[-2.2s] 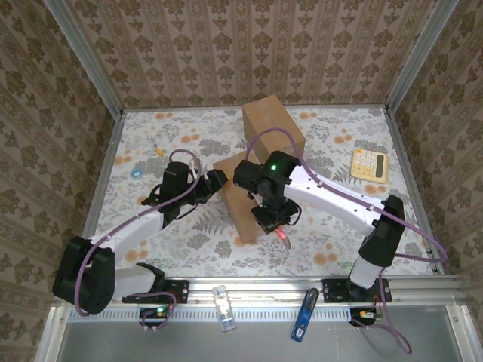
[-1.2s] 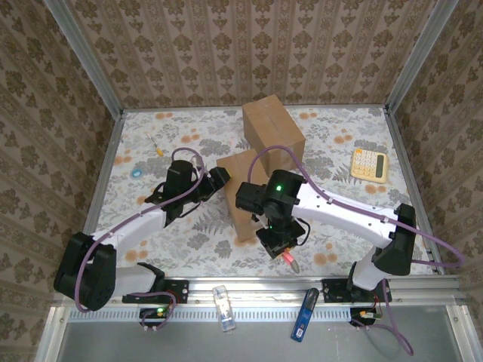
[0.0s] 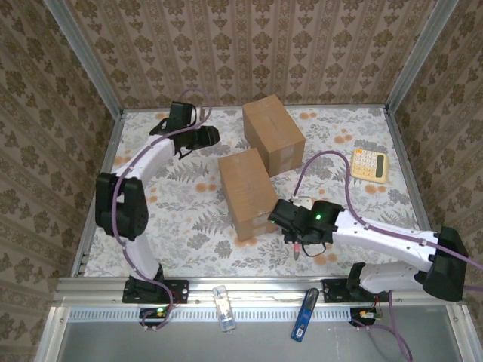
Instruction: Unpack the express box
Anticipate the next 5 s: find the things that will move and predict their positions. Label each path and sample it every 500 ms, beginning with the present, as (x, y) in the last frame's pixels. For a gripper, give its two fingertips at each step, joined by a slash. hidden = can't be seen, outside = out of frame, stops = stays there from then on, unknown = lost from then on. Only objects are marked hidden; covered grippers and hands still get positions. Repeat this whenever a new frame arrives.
pink utility knife: (295, 235) (281, 228) (290, 213) (294, 201) (291, 192) (287, 183) (283, 175) stops
robot's left gripper: (207, 140)/(217, 137) (216, 149)/(226, 147) (201, 167)/(212, 165) (195, 187)/(207, 185) (183, 181)/(200, 178) (214, 165)/(223, 166) (259, 185)/(266, 188) (266, 185)/(273, 188) (264, 187)/(271, 190) (263, 187)/(270, 190) (261, 189)/(268, 192)
robot's right gripper: (292, 232)/(297, 232) (279, 225)/(284, 226) (287, 210)/(292, 211) (291, 196)/(295, 197) (299, 192)/(304, 193) (300, 175)/(305, 175) (276, 175)/(279, 176) (273, 173)/(276, 174) (272, 176)/(275, 177) (271, 177)/(274, 179) (269, 179)/(273, 181)

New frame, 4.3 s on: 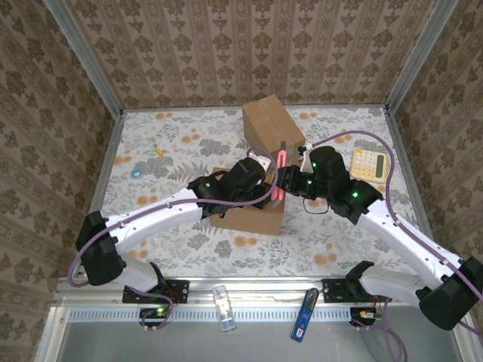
pink utility knife: (279, 176) (281, 175) (282, 174) (278, 178) (267, 179) (262, 179) (258, 175) (255, 171) (253, 170) (270, 174) (300, 189)
robot's left gripper: (263, 188)/(270, 191) (262, 188)/(269, 191) (260, 188)/(267, 191) (231, 159)/(244, 167) (257, 158)/(266, 169) (264, 158)/(265, 160) (258, 157)/(259, 159) (251, 150)/(252, 150) (252, 148)/(253, 149) (244, 147)/(248, 151) (214, 151)/(232, 151)
robot's right gripper: (271, 177)/(274, 179) (270, 178)/(273, 180) (269, 179)/(272, 181) (271, 181)/(273, 180) (260, 186)/(261, 184) (254, 184)/(255, 182) (252, 180)/(253, 178) (248, 172)/(249, 169) (242, 172)/(243, 170) (252, 172)/(254, 171) (293, 186)/(296, 187)

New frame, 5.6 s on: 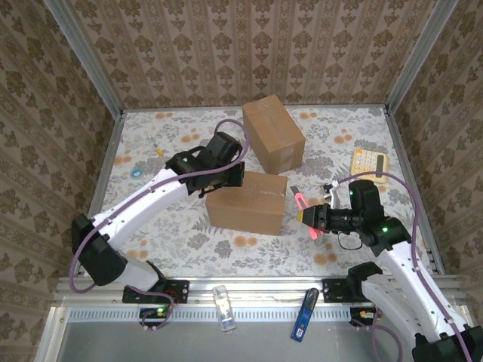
robot's left gripper: (237, 175)/(237, 175) (237, 178)/(237, 178) (224, 174)/(241, 176) (206, 176)/(234, 180) stops

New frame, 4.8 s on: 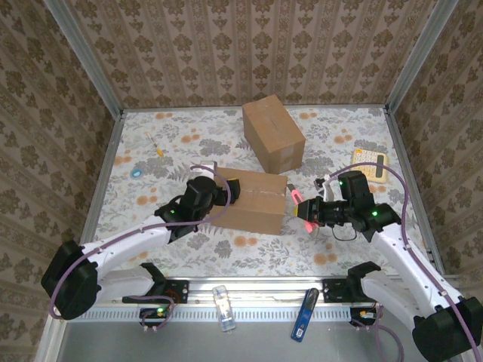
pink utility knife: (303, 212) (303, 212) (302, 213) (301, 215) (299, 216) (298, 219) (297, 223) (297, 228) (296, 230) (295, 232) (294, 235)
robot's right gripper: (293, 213)/(296, 214) (293, 212)/(295, 213) (293, 213)/(296, 215) (290, 216)/(293, 217) (289, 219)/(292, 220) (289, 222)/(292, 223) (286, 227)/(288, 228) (285, 232)/(288, 233) (284, 235)/(286, 236) (283, 238)/(285, 239) (282, 240)/(284, 241)

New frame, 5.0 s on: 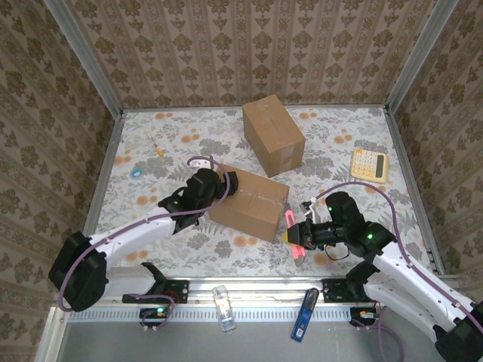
taped cardboard box: (248, 202) (248, 201) (248, 201) (249, 201) (250, 200) (251, 200) (251, 201) (250, 202) (249, 204) (240, 212) (222, 234)
pink utility knife: (294, 235) (292, 238) (290, 239) (288, 242) (286, 246) (299, 240) (306, 232) (303, 230) (291, 239) (291, 233) (266, 201)
robot's left gripper: (206, 181)/(231, 178) (208, 180)/(233, 176) (209, 180)/(234, 175) (210, 180)/(234, 175) (211, 179)/(235, 174) (212, 178)/(237, 173) (201, 168)/(229, 171) (200, 147)/(224, 149) (208, 153)/(231, 156) (190, 171)/(214, 172) (180, 198)/(205, 197)
robot's right gripper: (282, 239)/(284, 241) (280, 242)/(282, 244) (277, 242)/(280, 244) (275, 246)/(277, 247) (273, 250)/(276, 252) (285, 246)/(288, 247) (297, 230)/(301, 231) (295, 230)/(299, 230) (284, 239)/(288, 240) (284, 233)/(289, 234) (257, 200)/(262, 201)

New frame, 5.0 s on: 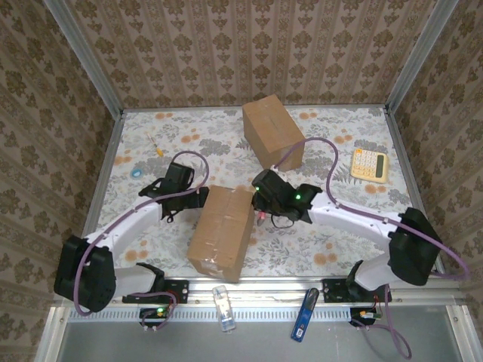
taped cardboard box: (222, 234) (225, 221) (233, 215) (237, 217) (237, 218) (235, 217) (232, 211) (230, 204) stops
pink utility knife: (266, 201) (250, 179) (239, 160) (250, 154) (287, 203) (290, 231) (283, 220) (283, 208) stops
robot's left gripper: (180, 198)/(205, 197) (168, 200)/(193, 196) (163, 206)/(189, 201) (161, 205)/(189, 201) (151, 191)/(178, 185) (166, 187)/(190, 182) (169, 195)/(192, 189) (168, 189)/(192, 183) (152, 177)/(179, 169) (168, 164)/(196, 158) (181, 171)/(209, 165)
robot's right gripper: (257, 200)/(261, 201) (242, 180)/(247, 181) (233, 166)/(237, 165) (236, 151)/(241, 150) (298, 208)/(303, 208) (277, 237)/(281, 236) (278, 216)/(283, 217) (279, 206)/(284, 206) (275, 202)/(279, 202) (276, 207)/(281, 208) (278, 209)/(283, 209)

